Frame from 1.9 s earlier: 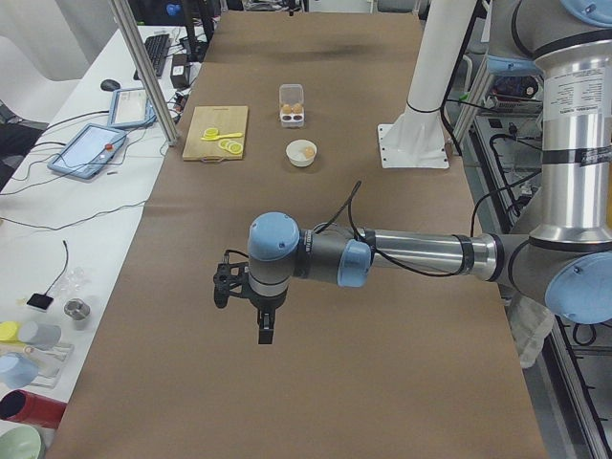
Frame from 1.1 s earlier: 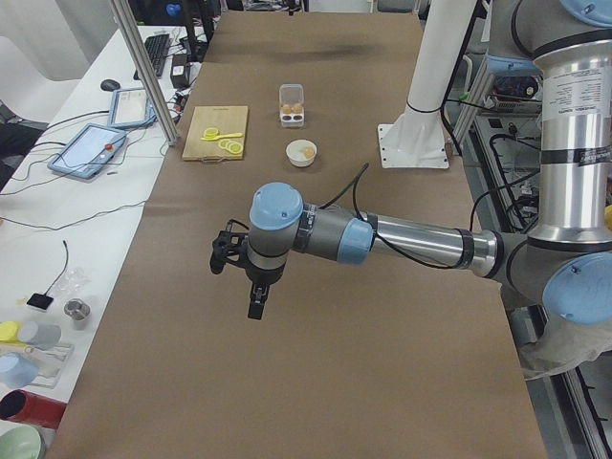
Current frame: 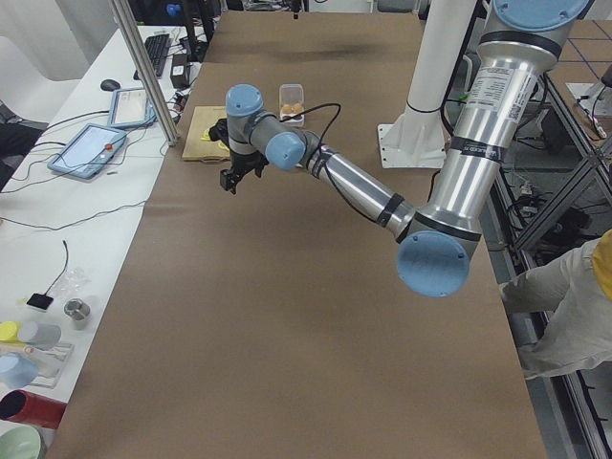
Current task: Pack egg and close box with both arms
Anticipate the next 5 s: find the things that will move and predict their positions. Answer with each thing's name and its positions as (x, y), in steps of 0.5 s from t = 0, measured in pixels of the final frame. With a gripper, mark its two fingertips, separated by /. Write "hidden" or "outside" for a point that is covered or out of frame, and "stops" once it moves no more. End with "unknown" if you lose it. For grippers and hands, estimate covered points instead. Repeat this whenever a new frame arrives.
robot's left gripper: (234, 192)/(257, 178) (256, 162)/(277, 148) (273, 152)/(293, 140) (273, 147)/(292, 136) (278, 144)/(295, 134) (284, 147)/(298, 139) (287, 154)/(301, 146) (290, 155)/(304, 147) (291, 155)/(305, 147) (294, 155)/(308, 148) (298, 156)/(312, 149)

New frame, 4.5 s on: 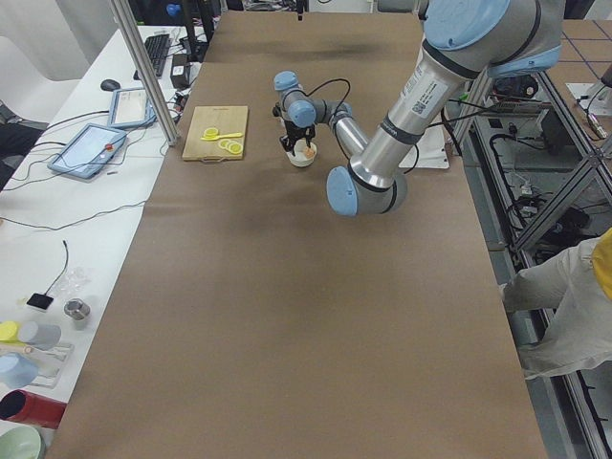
brown egg: (309, 152) (309, 152) (309, 152) (309, 152) (308, 153) (308, 154) (307, 154) (306, 155) (304, 156) (302, 151) (296, 135)

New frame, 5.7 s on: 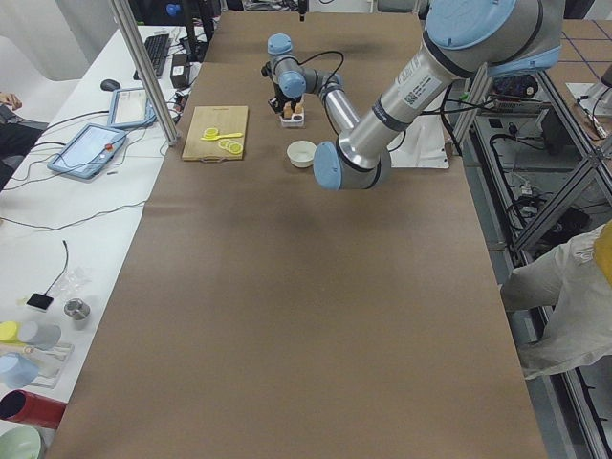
robot's left gripper: (283, 117)/(292, 112) (282, 107)/(291, 102) (288, 110)/(297, 105) (288, 114)/(297, 110) (290, 113)/(299, 110) (286, 113)/(302, 105) (271, 110)/(288, 101) (244, 130)/(262, 118) (226, 170)/(245, 153) (227, 229)/(244, 205) (241, 266)/(255, 238)

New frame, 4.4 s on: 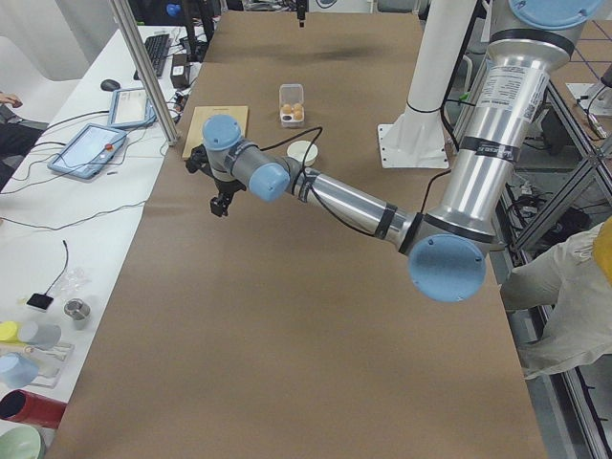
robot's left gripper: (225, 213)/(242, 190) (239, 261)/(253, 234) (245, 271)/(258, 243) (244, 273)/(256, 244) (243, 271)/(256, 242) (243, 271)/(255, 242) (249, 273)/(262, 244) (252, 275)/(264, 246) (252, 276)/(264, 246) (252, 277)/(264, 247) (255, 281)/(266, 251)
robot's right gripper: (302, 28)/(300, 20) (302, 29)/(299, 22) (300, 29)/(296, 22) (296, 38)/(293, 36) (298, 52)/(298, 52) (299, 68)/(299, 68) (294, 77)/(294, 77) (288, 86)/(288, 86) (286, 90)/(286, 90) (278, 92)/(278, 92) (271, 84)/(270, 83)

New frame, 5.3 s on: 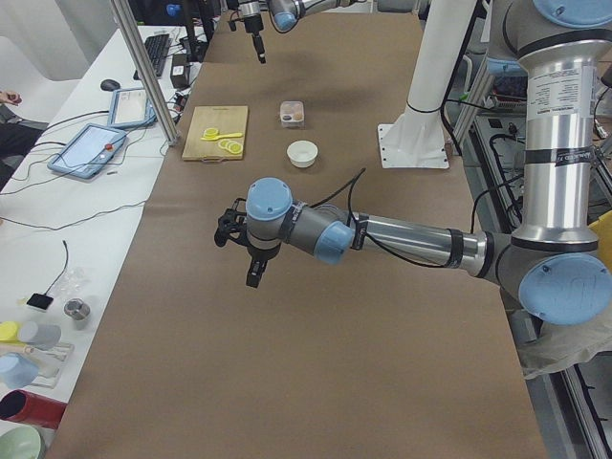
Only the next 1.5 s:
robot's left gripper: (255, 281)/(266, 251) (256, 283)/(267, 253) (262, 296)/(271, 265) (266, 314)/(272, 282)
robot's right gripper: (264, 64)/(262, 61) (263, 39)/(260, 34) (276, 23)/(273, 15) (286, 16)/(284, 7)

